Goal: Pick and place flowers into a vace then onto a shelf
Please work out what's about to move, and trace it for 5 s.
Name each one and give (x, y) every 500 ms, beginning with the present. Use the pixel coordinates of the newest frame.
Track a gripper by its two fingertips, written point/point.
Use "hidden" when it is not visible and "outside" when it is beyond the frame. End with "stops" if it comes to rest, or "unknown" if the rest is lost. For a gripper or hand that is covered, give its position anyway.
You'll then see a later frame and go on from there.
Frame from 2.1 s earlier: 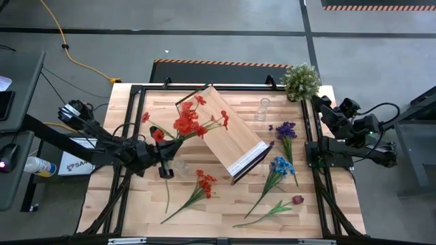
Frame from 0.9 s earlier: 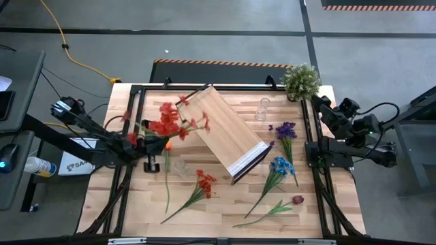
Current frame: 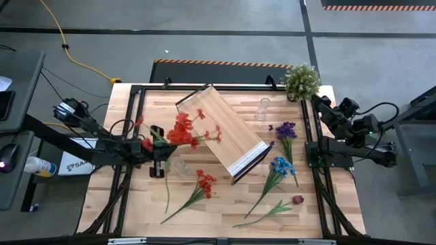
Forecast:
red poppy bunch: (178, 135) (183, 138) (159, 144) (150, 140) (140, 136) (141, 136) (159, 144) (176, 148) (190, 142) (200, 140) (201, 140)
robot's left gripper: (176, 145)/(176, 148) (177, 149)/(177, 151) (164, 149)/(164, 152) (144, 136)/(144, 139) (136, 136)/(135, 139) (146, 143)/(145, 146) (159, 153)/(159, 156) (177, 155)/(177, 158) (188, 151)/(188, 153) (192, 151)/(191, 153) (193, 151)/(193, 154)

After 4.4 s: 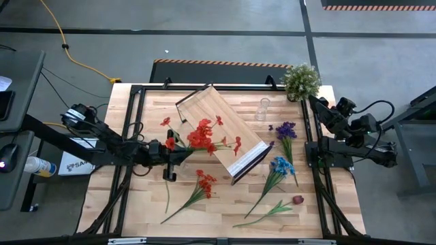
red poppy bunch: (200, 140) (201, 140) (203, 140) (205, 140) (208, 140) (211, 141) (208, 144) (201, 147) (193, 148) (184, 149) (181, 151)
robot's left gripper: (192, 151)/(192, 153) (193, 152)/(193, 154) (193, 151)/(193, 153) (195, 152)/(195, 154) (196, 151)/(196, 154) (198, 150)/(198, 154) (196, 152)/(196, 156) (191, 155)/(192, 159) (188, 158)/(189, 163) (182, 159)/(183, 163) (181, 161)/(183, 165)

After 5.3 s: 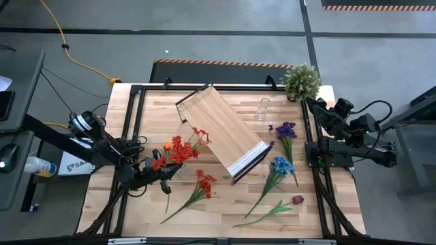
red poppy bunch: (181, 151) (179, 151) (177, 151) (171, 150) (168, 151) stops
robot's left gripper: (181, 161)/(183, 165) (178, 163)/(180, 168) (176, 157)/(181, 170) (170, 165)/(173, 178) (164, 176)/(164, 187) (161, 183)/(161, 193) (156, 192)/(156, 204) (148, 189)/(148, 205) (148, 201)/(143, 220) (152, 186)/(151, 200) (136, 160)/(136, 177)
robot's right gripper: (312, 106)/(305, 97) (312, 106)/(304, 98) (312, 106)/(304, 98) (312, 106)/(304, 98) (316, 105)/(308, 96) (320, 105)/(310, 96) (321, 106)/(311, 96) (323, 108)/(311, 98) stops

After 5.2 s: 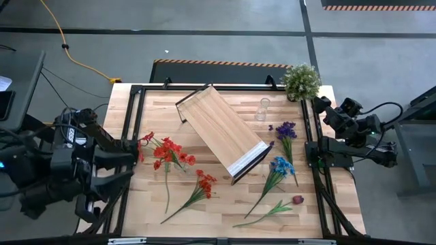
robot's left gripper: (133, 154)/(134, 172) (124, 111)/(127, 127) (123, 89)/(125, 101) (128, 89)/(130, 98) (133, 91)/(135, 100) (139, 99)/(140, 106) (142, 104)/(143, 111) (144, 111)/(144, 118) (145, 136)/(142, 145) (147, 160)/(144, 168) (148, 175)/(144, 183)

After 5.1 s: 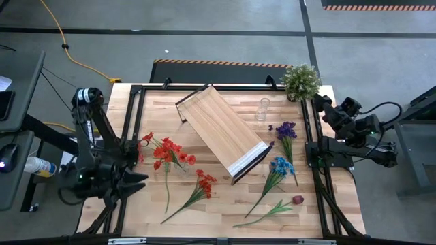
robot's left gripper: (148, 178)/(145, 187) (156, 185)/(154, 194) (178, 193)/(179, 200) (165, 192)/(171, 197) (163, 196)/(172, 200) (159, 184)/(168, 186) (162, 179)/(172, 182) (163, 181)/(173, 183) (165, 178)/(175, 181) (165, 179)/(175, 182) (165, 183)/(175, 185)

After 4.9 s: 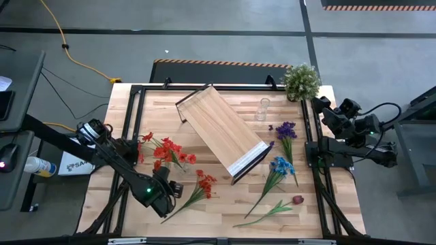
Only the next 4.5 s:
orange tulip: (167, 175) (167, 175) (167, 175) (167, 175) (168, 176) (168, 177) (161, 183) (157, 192) (164, 201) (170, 210)
robot's left gripper: (165, 182)/(174, 185) (164, 182)/(174, 184) (163, 181)/(173, 183) (164, 182)/(170, 182) (167, 183)/(168, 183) (165, 186)/(166, 186) (158, 193)/(159, 193) (148, 204)/(149, 204) (148, 211)/(149, 212) (158, 232)/(159, 232)

